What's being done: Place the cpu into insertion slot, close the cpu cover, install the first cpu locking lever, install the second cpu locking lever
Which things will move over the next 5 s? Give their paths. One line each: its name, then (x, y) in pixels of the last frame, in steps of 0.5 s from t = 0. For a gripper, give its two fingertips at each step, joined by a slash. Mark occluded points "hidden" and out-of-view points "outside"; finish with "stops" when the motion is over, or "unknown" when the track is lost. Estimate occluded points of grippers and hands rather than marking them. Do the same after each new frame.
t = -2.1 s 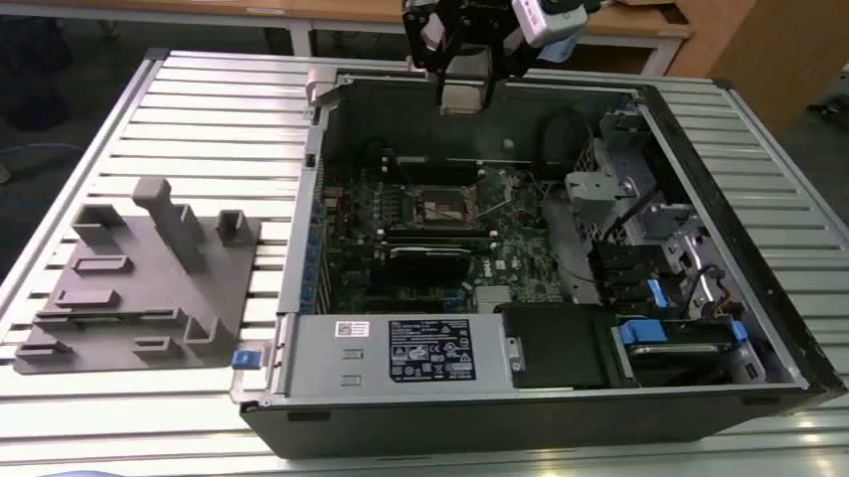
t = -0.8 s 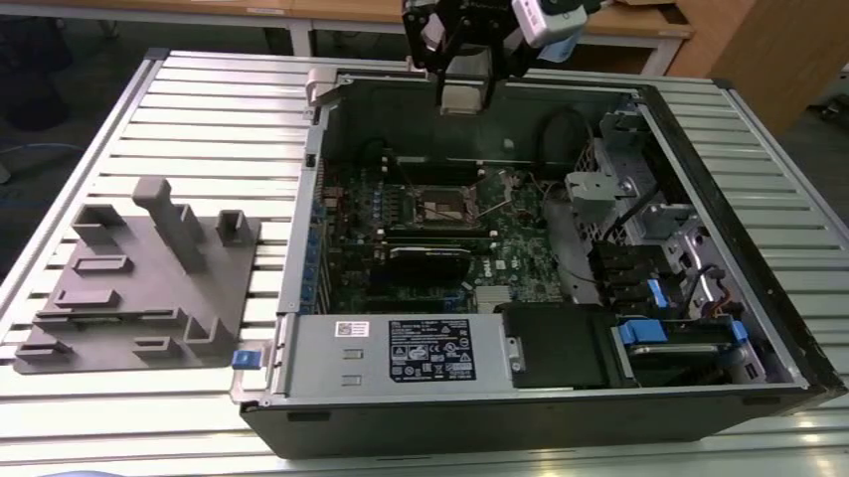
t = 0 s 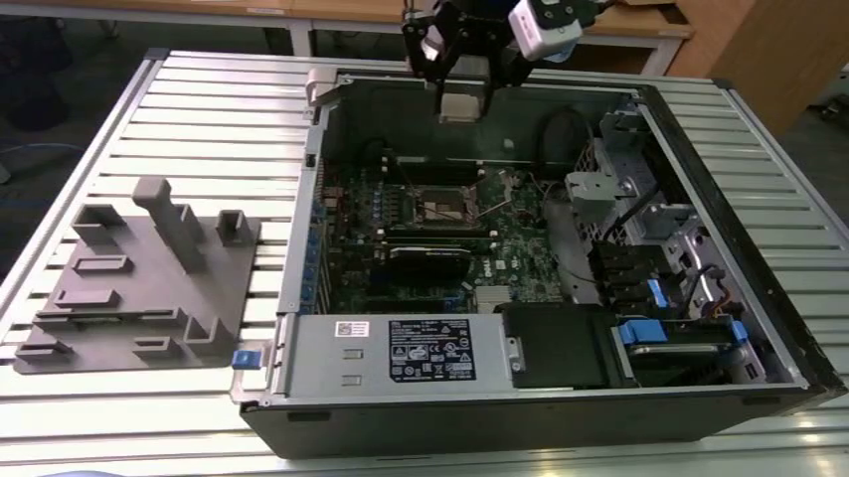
silver CPU chip: (460, 107) (459, 112) (458, 117) (457, 122) (455, 128) (453, 133) (452, 138) (451, 143) (450, 148) stops
gripper: (478, 126)/(440, 125) (477, 132)/(439, 131) (476, 138)/(439, 137) (475, 140)/(439, 139) (474, 144)/(437, 143) (472, 150)/(436, 149) (470, 156)/(435, 154) (470, 158)/(434, 157) stops

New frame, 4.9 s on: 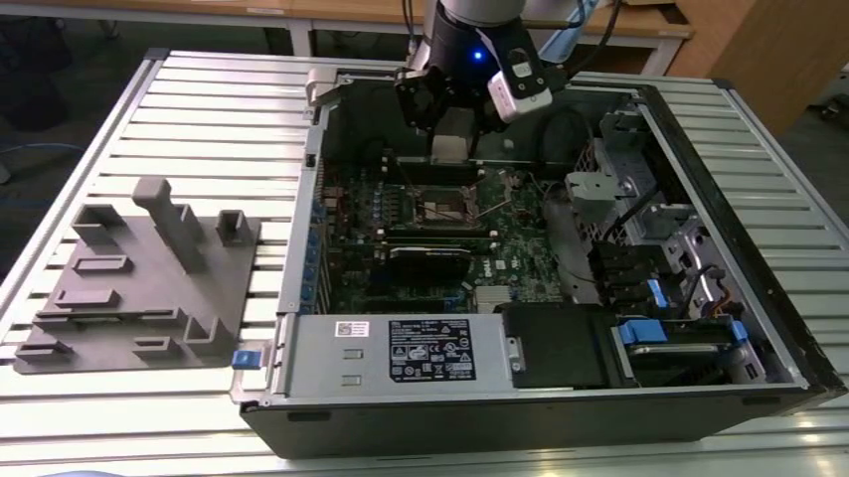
silver CPU chip: (450, 150) (449, 151) (448, 155) (446, 160) (444, 164) (442, 168) (441, 170) stops
gripper: (468, 163)/(433, 163) (468, 164)/(433, 163) (467, 168)/(432, 167) (465, 173)/(430, 172) (462, 178)/(428, 177) (461, 180)/(428, 180) (461, 180)/(427, 180) (461, 182)/(427, 181) stops

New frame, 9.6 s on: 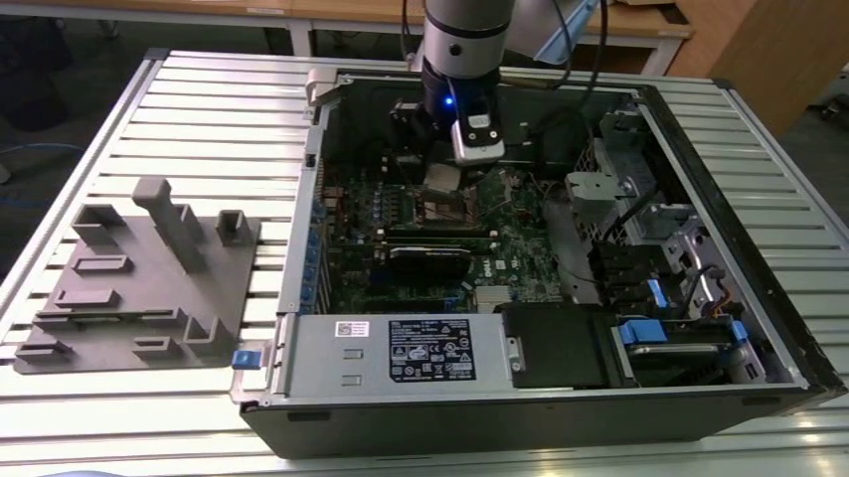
gripper: (462, 194)/(431, 185) (463, 196)/(432, 185) (463, 197)/(434, 185) (464, 199)/(435, 185) (464, 201)/(437, 185) (463, 203)/(438, 185) (463, 205)/(440, 185) (463, 206)/(442, 186) stops

